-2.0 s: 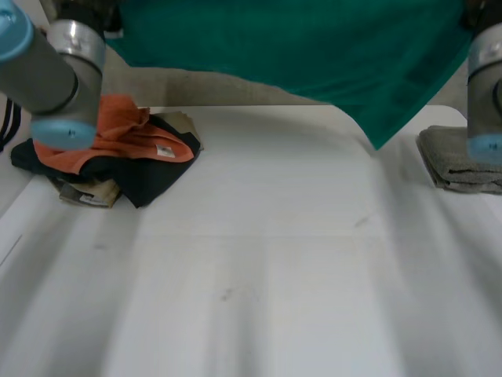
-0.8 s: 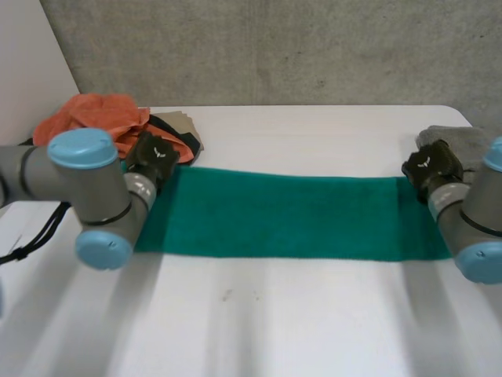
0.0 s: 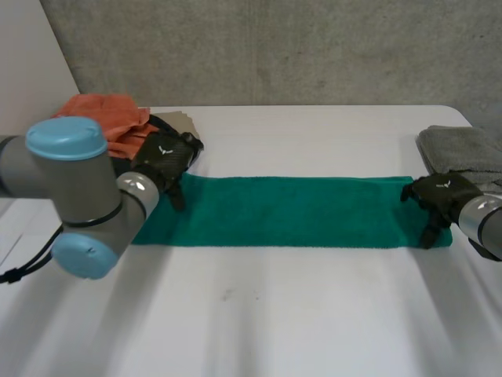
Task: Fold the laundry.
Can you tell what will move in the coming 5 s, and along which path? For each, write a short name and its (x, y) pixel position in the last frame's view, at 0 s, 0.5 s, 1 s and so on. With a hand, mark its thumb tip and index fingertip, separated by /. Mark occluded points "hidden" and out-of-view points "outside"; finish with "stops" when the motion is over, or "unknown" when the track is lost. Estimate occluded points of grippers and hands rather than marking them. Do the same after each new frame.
green towel: (286, 211) (286, 211) (291, 212) (315, 216) (295, 222) (275, 227) (289, 233) (269, 240) (263, 242) stops
left robot hand: (180, 208)/(201, 146) (182, 211)/(205, 143) (178, 207)/(202, 136) (179, 213)/(202, 141) (174, 209)/(198, 134) (169, 205)/(194, 127) (177, 206)/(204, 126) (183, 196)/(206, 112) (234, 251)/(246, 179) (240, 223)/(266, 151) (259, 206)/(306, 133)
right robot hand: (425, 244)/(403, 197) (467, 230)/(447, 195) (443, 234)/(419, 190) (474, 232)/(458, 208) (398, 233)/(368, 194) (323, 235)/(277, 179) (365, 229)/(339, 194) (294, 256)/(246, 200) (302, 259)/(275, 196) (300, 269)/(268, 205) (287, 292)/(253, 234)

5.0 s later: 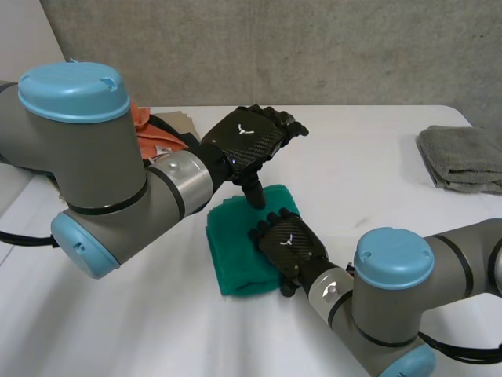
green towel: (263, 242) (253, 225) (420, 113) (468, 126) (476, 141) stops
orange towel: (102, 135) (102, 135) (102, 135) (102, 135) (102, 135) (102, 135) (102, 135) (127, 159) (170, 199) (212, 239) (229, 255)
left robot hand: (259, 206)/(306, 133) (258, 203)/(304, 131) (261, 171)/(309, 88) (269, 173)/(319, 88) (272, 178)/(323, 93) (204, 165)/(242, 90) (118, 146)/(139, 85) (103, 156)/(120, 98) (135, 184)/(157, 123) (167, 212)/(195, 148) (175, 246)/(198, 192)
right robot hand: (287, 292)/(253, 234) (278, 249)/(256, 221) (440, 129)/(430, 104) (496, 133)/(491, 110) (500, 160)/(495, 133) (449, 184)/(430, 143) (384, 208)/(349, 150) (359, 228)/(319, 163) (359, 246)/(322, 178) (359, 265)/(325, 194) (349, 274)/(316, 210)

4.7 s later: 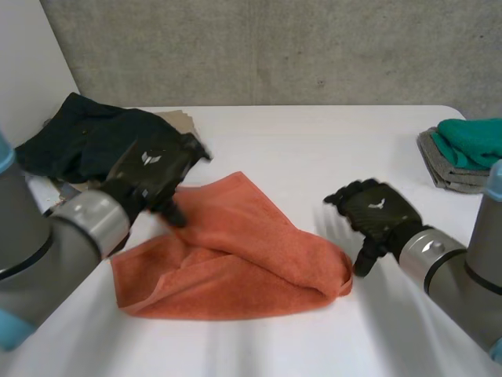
orange towel: (229, 255) (229, 255) (229, 255) (230, 260) (231, 265) (232, 269) (249, 244) (265, 218) (271, 207) (273, 206) (278, 202)
left robot hand: (180, 223)/(209, 158) (172, 261)/(191, 214) (163, 299)/(173, 270) (156, 250)/(165, 224) (148, 201)/(158, 178) (141, 152)/(151, 131) (160, 184)/(170, 161) (178, 215)/(189, 191) (184, 227)/(195, 203) (181, 220)/(191, 197) (176, 210)/(187, 186)
right robot hand: (359, 272)/(326, 200) (342, 275)/(309, 217) (324, 279)/(293, 234) (298, 253)/(269, 217) (272, 227)/(246, 199) (246, 201)/(222, 182) (309, 201)/(284, 166) (373, 201)/(346, 151) (385, 221)/(358, 173) (382, 221)/(364, 196) (389, 203)/(376, 188)

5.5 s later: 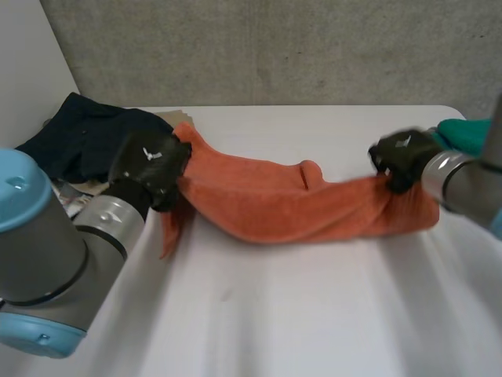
orange towel: (284, 197) (309, 213) (286, 35) (281, 88) (276, 141) (271, 194) (302, 148) (288, 143) (274, 137) (268, 150) (264, 167)
left robot hand: (171, 201)/(184, 175) (151, 172)/(163, 152) outside outside outside (155, 229)/(170, 188) (108, 132)/(121, 113) (121, 131)/(133, 115) (135, 131)/(145, 116) (128, 131)/(138, 115) (116, 133)/(125, 114)
right robot hand: (393, 186)/(380, 171) (443, 176)/(420, 157) outside outside outside (396, 218)/(384, 196) (455, 142)/(443, 118) (436, 146)/(424, 123) (416, 151)/(405, 128) (427, 154)/(414, 133) (444, 156)/(430, 139)

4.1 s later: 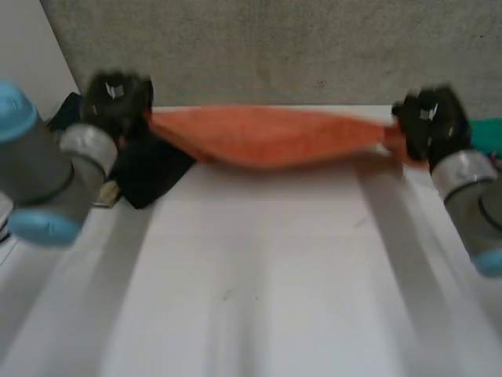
orange towel: (271, 136) (267, 153) (263, 170) (259, 188) (260, 198) (264, 199) (271, 211) (268, 124) (263, 12) (283, 145) (300, 250)
left robot hand: (137, 130)/(147, 116) (125, 132)/(135, 115) (113, 133)/(123, 114) (101, 134)/(111, 112) (122, 177)/(131, 156) (121, 185)/(131, 164) (120, 200)/(131, 178) outside outside outside (131, 304)/(149, 282)
right robot hand: (413, 152)/(401, 129) (430, 154)/(417, 134) (448, 157)/(434, 140) (465, 159)/(450, 145) (391, 218)/(374, 181) (393, 189)/(382, 169) (467, 195)/(451, 180) outside outside outside (496, 261)/(472, 239)

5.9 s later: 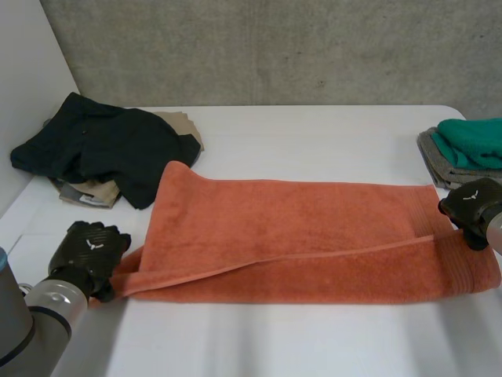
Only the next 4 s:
orange towel: (302, 243) (297, 234) (288, 218) (276, 166) (282, 114) (289, 147) (294, 206) (297, 215) (299, 211)
left robot hand: (107, 295)/(118, 268) (75, 262)/(87, 239) (59, 214)/(71, 197) (77, 116)/(87, 100) (103, 94)/(111, 78) (113, 171)/(127, 144) (116, 237)/(136, 192) (126, 253)/(144, 213) (137, 256)/(151, 228)
right robot hand: (473, 245)/(457, 226) (485, 226)/(470, 209) (500, 185)/(492, 170) outside (471, 103)/(464, 82) (481, 145)/(470, 123) (496, 214)/(481, 193) (497, 225)/(483, 204) (495, 221)/(482, 200)

